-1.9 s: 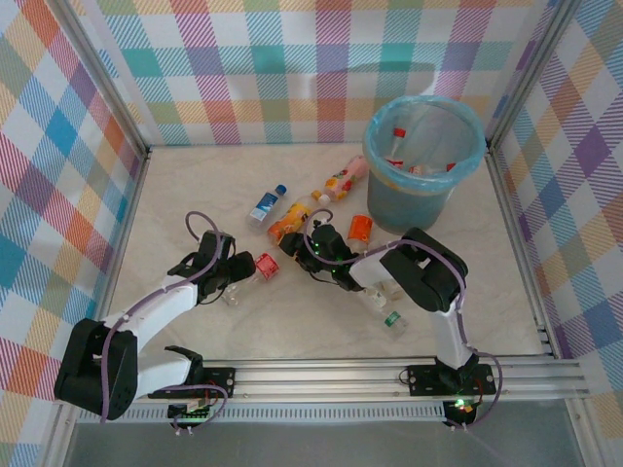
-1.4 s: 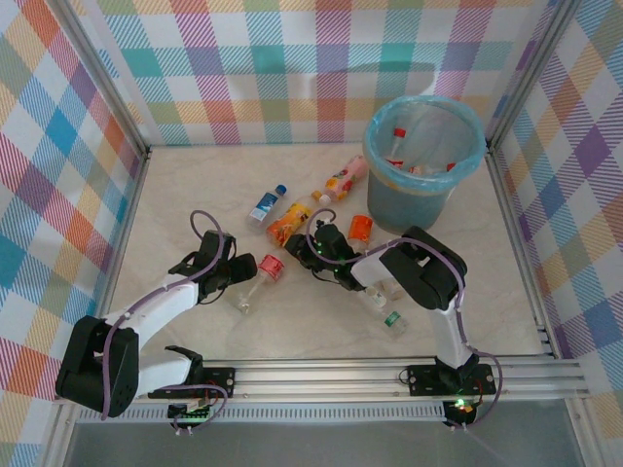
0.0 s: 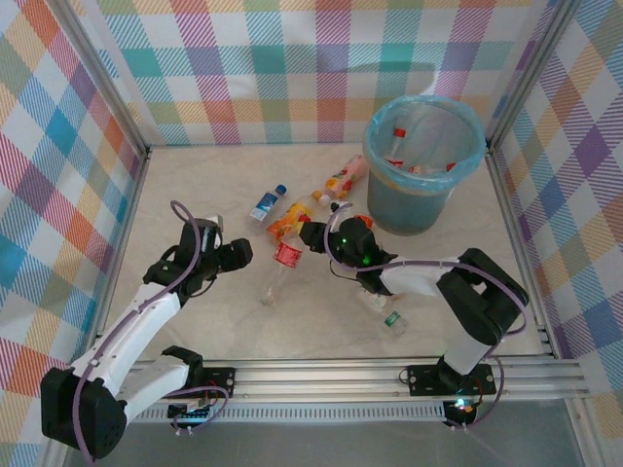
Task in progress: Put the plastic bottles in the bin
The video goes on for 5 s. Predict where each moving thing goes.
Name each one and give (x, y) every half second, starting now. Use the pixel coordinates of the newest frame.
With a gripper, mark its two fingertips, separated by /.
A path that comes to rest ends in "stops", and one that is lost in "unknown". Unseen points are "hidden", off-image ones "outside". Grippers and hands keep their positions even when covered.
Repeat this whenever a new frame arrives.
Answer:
clear bottle with red label: (283, 264) (304, 220) (354, 142) (421, 114) (421, 138) (421, 162) (421, 169) stops
robot's left gripper: (219, 253)/(244, 247) (221, 230)/(245, 224) (261, 184)/(284, 182) (282, 184)/(305, 183) (281, 194)/(305, 194) (282, 197)/(306, 196) (280, 197)/(305, 196) (275, 210)/(300, 209) (263, 205)/(288, 204) (286, 201)/(308, 201) (286, 217)/(306, 217)
robot's right gripper: (302, 224)/(306, 225) (313, 183)/(319, 181) (371, 101)/(380, 96) (427, 79)/(437, 75) (423, 110)/(434, 106) (420, 125)/(444, 116) (418, 127)/(443, 120) (376, 153)/(399, 144) (327, 182)/(347, 176) (326, 182)/(345, 177) (328, 187)/(347, 181)

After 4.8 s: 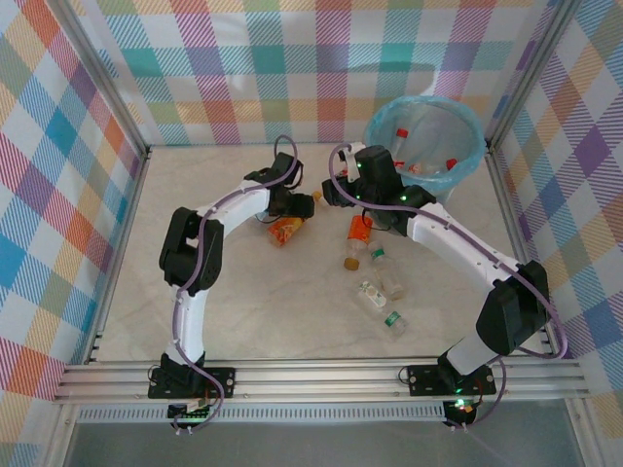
bottle with yellow-orange label: (292, 221) (286, 234) (281, 247) (278, 254) (281, 256) (281, 257) (286, 254) (292, 242) (321, 189) (364, 133) (377, 140)
robot's left gripper: (286, 211)/(307, 212) (280, 228)/(300, 229) (272, 237)/(294, 238) (267, 248)/(289, 249) (268, 251)/(289, 252) (270, 252)/(291, 254) (266, 241)/(289, 244) (244, 228)/(271, 229) (245, 198)/(271, 198) (272, 193)/(298, 196) (272, 195)/(297, 197)
robot's right gripper: (327, 186)/(347, 180) (325, 188)/(345, 183) (309, 206)/(326, 206) (302, 214)/(318, 218) (294, 219)/(309, 226) (292, 222)/(301, 227) (300, 223)/(307, 227) (304, 208)/(311, 210) (315, 134)/(324, 131) (396, 72)/(410, 67) (398, 87)/(410, 83)

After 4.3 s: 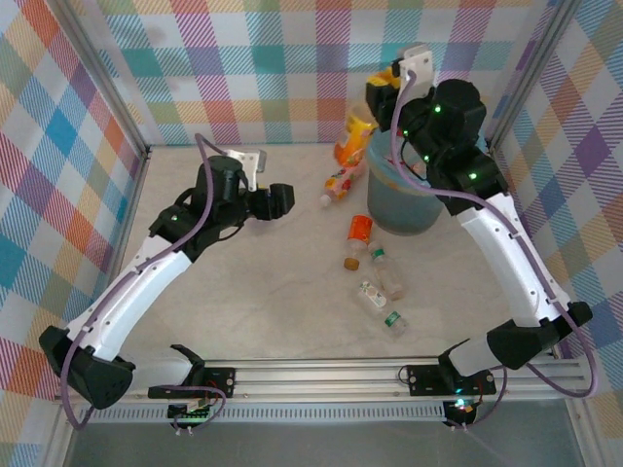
bottle with yellow-orange label: (359, 130) (372, 137) (385, 144) (398, 151) (400, 153) stops
robot's left gripper: (265, 190)/(291, 191) (273, 194)/(298, 196) (270, 204)/(296, 206) (266, 207)/(292, 209) (261, 206)/(287, 205) (260, 205)/(288, 204) (253, 214)/(281, 214) (248, 225)/(277, 226) (281, 208)/(308, 214) (265, 193)/(292, 195) (250, 192)/(276, 192)
robot's right gripper: (372, 78)/(385, 73) (399, 82)/(412, 77) (394, 99)/(407, 95) (387, 115)/(408, 109) (380, 122)/(400, 117) (316, 138)/(336, 127) (273, 144)/(292, 134) (314, 198)/(335, 186) (352, 238)/(375, 227) (341, 230)/(364, 219) (323, 219)/(344, 210)

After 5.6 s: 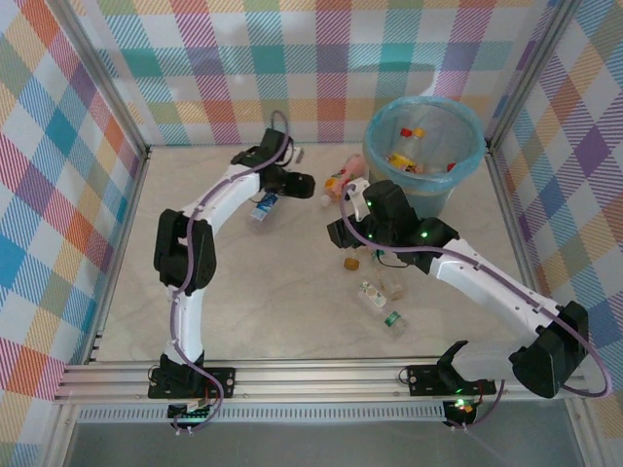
pink bottle: (345, 180) (345, 179) (345, 179) (345, 178) (337, 165) (317, 134) (320, 145) (328, 157) (356, 144) (409, 120) (433, 129)
robot's left gripper: (285, 187)/(309, 190) (317, 197)/(336, 200) (320, 196)/(336, 199) (324, 199)/(334, 201) (321, 201)/(329, 202) (296, 168)/(306, 170) (296, 183)/(303, 189) (307, 200)/(313, 208) (310, 193)/(319, 206) (314, 131)/(333, 145) (325, 136)/(344, 142)
robot's right gripper: (332, 226)/(353, 216) (341, 222)/(363, 211) (341, 222)/(363, 210) (342, 221)/(364, 209) (342, 216)/(365, 204) (339, 177)/(367, 163) (338, 143)/(366, 127) (326, 143)/(347, 134) (334, 140)/(348, 132) (411, 82)/(440, 71) (422, 99)/(448, 89)

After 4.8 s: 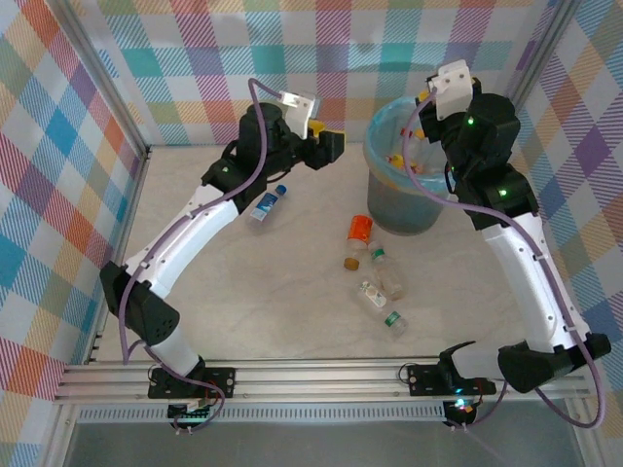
pink bottle: (435, 128) (429, 131) (422, 133) (417, 135) (396, 138) (389, 140) (389, 139) (391, 139) (392, 142) (392, 148) (391, 155)
robot's left gripper: (325, 127)/(344, 135) (320, 133)/(340, 139) (317, 129)/(337, 134) (315, 138)/(334, 142) (299, 139)/(319, 141) (299, 139)/(318, 140) (296, 140)/(316, 141) (285, 145)/(305, 146) (282, 146)/(302, 147) (279, 149)/(298, 150) (264, 157)/(284, 156)
robot's right gripper: (428, 91)/(456, 81) (414, 107)/(437, 97) (412, 111)/(434, 101) (401, 105)/(423, 95) (375, 112)/(398, 103) (376, 116)/(404, 105) (386, 115)/(410, 108) (392, 133)/(415, 129) (402, 88)/(423, 91) (389, 105)/(407, 107) (388, 125)/(407, 127)

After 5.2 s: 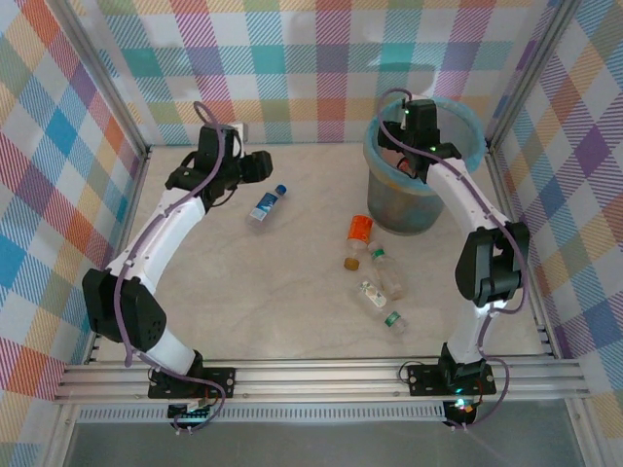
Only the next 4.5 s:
clear bottle with green and white label: (382, 306) (382, 306) (382, 306) (382, 306) (382, 306) (382, 306) (380, 308) (376, 304) (376, 265) (380, 235)
robot's left gripper: (245, 164)/(266, 161) (282, 200)/(306, 208) (343, 257)/(337, 293) (358, 285)/(342, 315) (367, 290)/(350, 319) (381, 286)/(366, 311) (372, 294)/(361, 313) (367, 291)/(358, 308) (360, 256)/(358, 277) (366, 227)/(372, 247)
robot's right gripper: (386, 129)/(410, 132) (401, 114)/(431, 119) (417, 188)/(446, 192) (430, 215)/(459, 218) (436, 220)/(467, 221) (434, 223)/(465, 224) (434, 222)/(466, 224) (431, 218)/(461, 219) (420, 202)/(448, 199) (402, 200)/(427, 194)

